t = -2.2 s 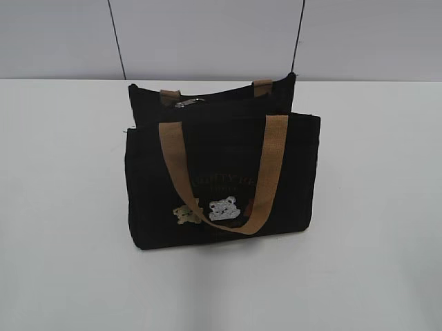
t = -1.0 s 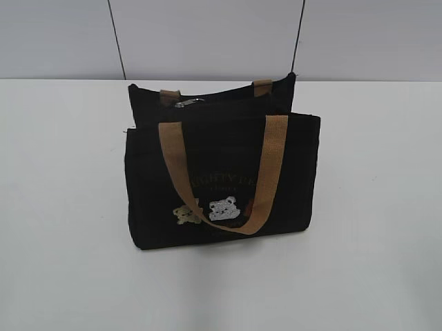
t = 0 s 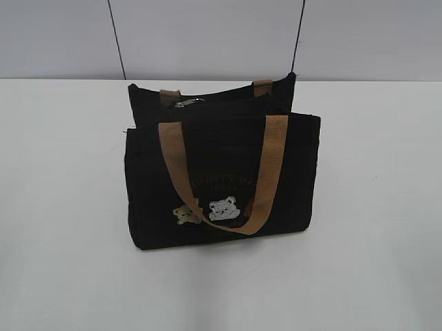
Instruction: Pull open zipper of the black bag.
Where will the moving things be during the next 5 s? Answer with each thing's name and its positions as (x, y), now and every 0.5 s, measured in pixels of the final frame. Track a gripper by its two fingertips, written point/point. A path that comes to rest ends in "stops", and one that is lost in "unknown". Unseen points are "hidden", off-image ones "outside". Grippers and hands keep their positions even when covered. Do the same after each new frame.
robot's left gripper: outside outside outside (44, 75)/(58, 93) (76, 73)/(86, 91) (100, 65)/(110, 84) (124, 82)/(128, 99) (108, 69)/(110, 88) (134, 89)/(134, 109) (150, 100)/(150, 113) (150, 106)/(150, 108)
robot's right gripper: outside outside outside (397, 20)/(414, 4) outside (280, 5)/outside (235, 37)/(238, 20) (230, 35)/(234, 18) (229, 34)/(233, 17) (219, 39)/(222, 22) (194, 48)/(196, 30)

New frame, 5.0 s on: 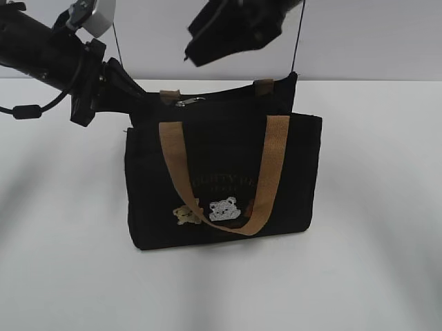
robot's right gripper: (192, 57)/(193, 39) (183, 81)/(184, 70) (175, 94)/(175, 83) (171, 101)/(170, 90) (176, 112)/(176, 102) (182, 104)/(182, 104) (192, 99)/(192, 91) (190, 101)/(189, 85) (189, 112)/(188, 98) (190, 118)/(188, 105) (190, 114)/(190, 111)

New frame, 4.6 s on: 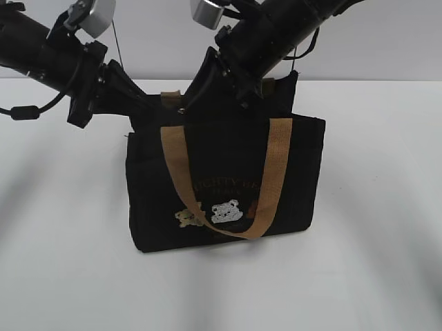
black tote bag with tan straps: (224, 168) (224, 168) (230, 166) (233, 160) (231, 161) stops
robot's left gripper: (151, 109)/(151, 111) (151, 109)/(151, 111) (153, 110)/(153, 111) (155, 108)/(155, 109) (154, 110)/(154, 111) (154, 105)/(154, 108) (89, 48)/(110, 59) outside/(8, 48) outside outside outside
robot's right gripper: (189, 118)/(188, 105) (194, 116)/(194, 114) (210, 108)/(210, 107) (239, 92)/(239, 92) (314, 72)/(314, 72) (315, 69)/(316, 62) (329, 26)/(346, 17) (414, 13)/(441, 4) outside outside outside

